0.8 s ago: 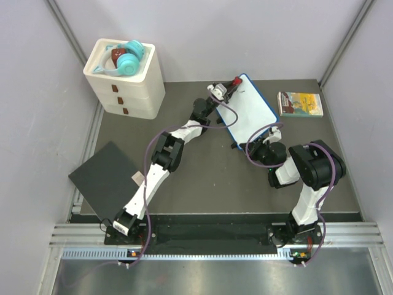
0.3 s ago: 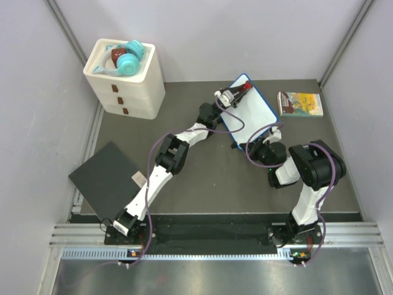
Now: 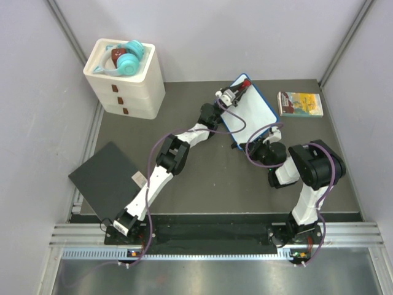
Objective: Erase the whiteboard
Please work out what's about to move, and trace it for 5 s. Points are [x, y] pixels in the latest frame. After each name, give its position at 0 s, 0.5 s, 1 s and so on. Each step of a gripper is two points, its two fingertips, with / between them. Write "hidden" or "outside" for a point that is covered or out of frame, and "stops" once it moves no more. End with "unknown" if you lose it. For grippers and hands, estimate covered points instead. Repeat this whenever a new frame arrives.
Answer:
red bone-shaped eraser: [246, 83] [241, 83] [237, 83] [249, 81] [247, 82] [246, 84] [235, 92] [216, 105] [211, 123] [209, 150] [210, 167]
robot's left gripper: [244, 82]/[246, 85] [232, 86]/[234, 88] [236, 83]/[239, 85] [251, 81]/[253, 84] [239, 82]/[241, 84] [247, 84]/[249, 86] [231, 90]/[233, 92] [213, 108]/[215, 111] [210, 129]/[212, 131] [203, 139]/[210, 156] [191, 132]/[206, 144]
robot's right gripper: [241, 146]/[241, 146] [241, 146]/[241, 146] [241, 146]/[241, 146] [241, 146]/[241, 146] [241, 146]/[241, 146] [241, 146]/[241, 146] [241, 145]/[241, 145] [241, 145]/[241, 145] [241, 145]/[241, 145] [233, 154]/[235, 155] [230, 158]/[236, 158]

